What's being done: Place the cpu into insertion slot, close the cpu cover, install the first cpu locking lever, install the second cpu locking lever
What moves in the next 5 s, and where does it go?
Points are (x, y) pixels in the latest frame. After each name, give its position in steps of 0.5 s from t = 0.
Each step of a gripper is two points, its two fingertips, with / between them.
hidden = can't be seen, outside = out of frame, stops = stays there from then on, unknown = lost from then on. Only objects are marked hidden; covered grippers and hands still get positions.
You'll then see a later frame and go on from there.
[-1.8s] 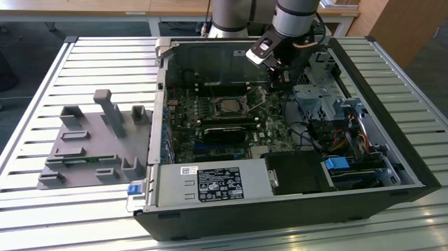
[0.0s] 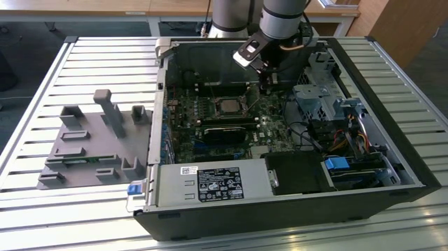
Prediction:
metal cpu locking lever: (253, 105) (251, 105) (249, 104) (246, 103) (244, 103) (242, 104) (240, 105) (238, 105) (236, 107) (234, 109) (233, 111)
gripper: (264, 103)/(264, 102) (260, 103)/(260, 103) (254, 104)/(254, 104) (250, 105)/(250, 104) (248, 106)/(248, 106) (244, 108)/(243, 107) (238, 109)/(238, 109) (237, 111)/(237, 111) (233, 112)/(233, 112) (229, 113)/(229, 113) (228, 115)/(228, 114)

